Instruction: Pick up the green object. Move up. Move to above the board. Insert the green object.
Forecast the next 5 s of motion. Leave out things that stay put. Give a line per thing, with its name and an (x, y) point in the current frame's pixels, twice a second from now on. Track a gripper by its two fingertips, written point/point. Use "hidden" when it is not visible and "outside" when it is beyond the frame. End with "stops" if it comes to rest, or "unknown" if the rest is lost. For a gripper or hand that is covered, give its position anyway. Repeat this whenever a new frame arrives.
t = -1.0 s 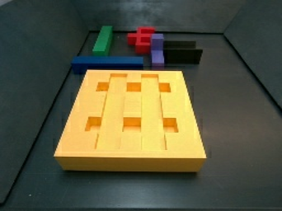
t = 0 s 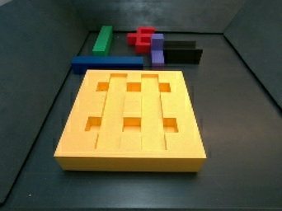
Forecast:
robot gripper: outside outside (92, 22)/(120, 21) (90, 32)/(117, 31) (88, 41)/(115, 40) (95, 41)/(107, 41) (96, 40)/(109, 40) (96, 38)/(109, 38) (97, 35)/(110, 35) (97, 34)/(110, 34) outside

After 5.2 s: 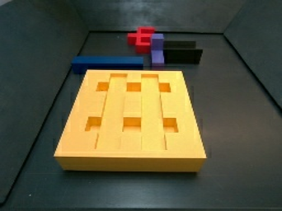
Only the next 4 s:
green rectangular bar: hidden hidden hidden hidden (151, 12) (148, 57) (130, 84) (110, 107) (110, 110)
robot gripper: outside outside outside outside outside (133, 49)/(163, 50) (117, 76)/(145, 77) (100, 96)/(124, 97) (100, 99)/(124, 100)

